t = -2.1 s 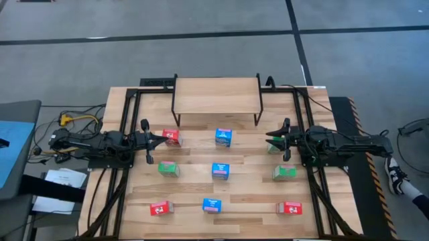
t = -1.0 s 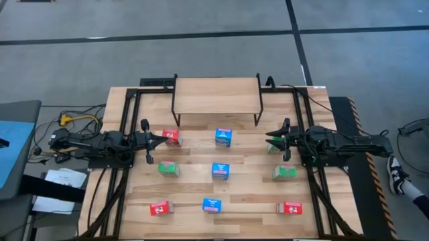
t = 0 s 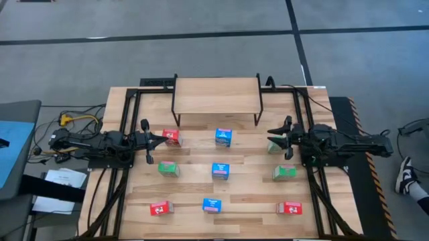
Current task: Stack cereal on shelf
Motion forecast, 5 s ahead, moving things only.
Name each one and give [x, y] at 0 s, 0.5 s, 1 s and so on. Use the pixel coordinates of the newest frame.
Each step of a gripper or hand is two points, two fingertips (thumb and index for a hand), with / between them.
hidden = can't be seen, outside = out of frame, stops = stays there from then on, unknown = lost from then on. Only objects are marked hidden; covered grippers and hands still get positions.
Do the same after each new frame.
robot's right gripper: [268, 136]/[268, 129] [278, 129]/[278, 119] [287, 121]/[288, 108] [282, 126]/[284, 113] [284, 135]/[287, 124] [280, 139]/[282, 128] [281, 145]/[283, 134] [282, 148]/[283, 137] [285, 151]/[286, 140] stops

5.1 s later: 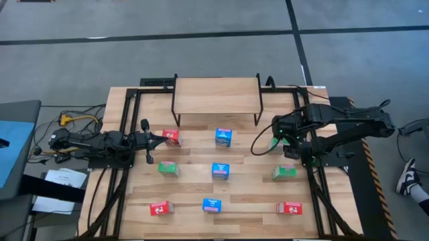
green cereal box: [278, 145] [278, 145] [278, 145] [278, 145] [278, 145] [278, 145] [278, 145] [281, 145] [283, 145] [279, 139] [267, 125]
robot's right gripper: [284, 150]/[286, 136] [284, 150]/[284, 136] [281, 146]/[282, 132] [280, 146]/[282, 132] [279, 148]/[280, 135] [279, 148]/[280, 135] [280, 149]/[280, 137] [283, 146]/[283, 141] [287, 147]/[288, 142] [281, 141]/[282, 136] [271, 128]/[273, 123]

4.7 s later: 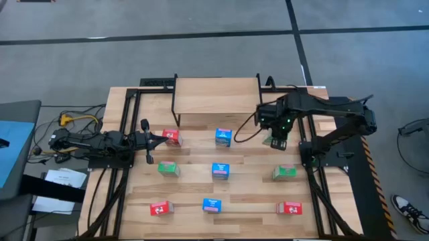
green cereal box: [276, 136] [262, 118] [248, 100] [242, 67] [249, 27] [245, 36] [242, 70] [246, 89] stops
human hand: outside outside outside outside outside [302, 228]/[308, 224] [290, 237]/[293, 234] outside outside outside outside
robot's right gripper: [277, 137]/[278, 132] [268, 120]/[270, 116] [254, 101]/[256, 96] [247, 70]/[249, 66] [255, 34]/[259, 29] [250, 44]/[253, 39] [247, 75]/[248, 70] [251, 91]/[251, 86] stops

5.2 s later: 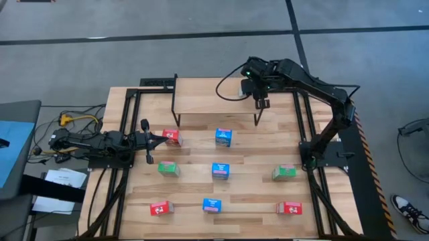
robot's right gripper: [253, 92]/[252, 84] [252, 95]/[251, 86] [252, 98]/[251, 89] [253, 97]/[252, 89] [251, 99]/[250, 91] [251, 98]/[251, 90] [253, 97]/[252, 87] [253, 91]/[253, 80] [254, 84]/[255, 73] [254, 100]/[255, 89] [252, 102]/[254, 93]

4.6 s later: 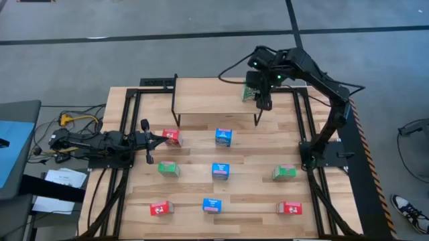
robot's right gripper: [253, 100]/[254, 90] [253, 104]/[255, 95] [251, 112]/[254, 104] [255, 124]/[257, 116] [260, 117]/[262, 108] [263, 111]/[266, 102] [256, 106]/[261, 99] [249, 106]/[254, 100] [248, 102]/[253, 98] [250, 98]/[255, 94] [248, 102]/[253, 98]

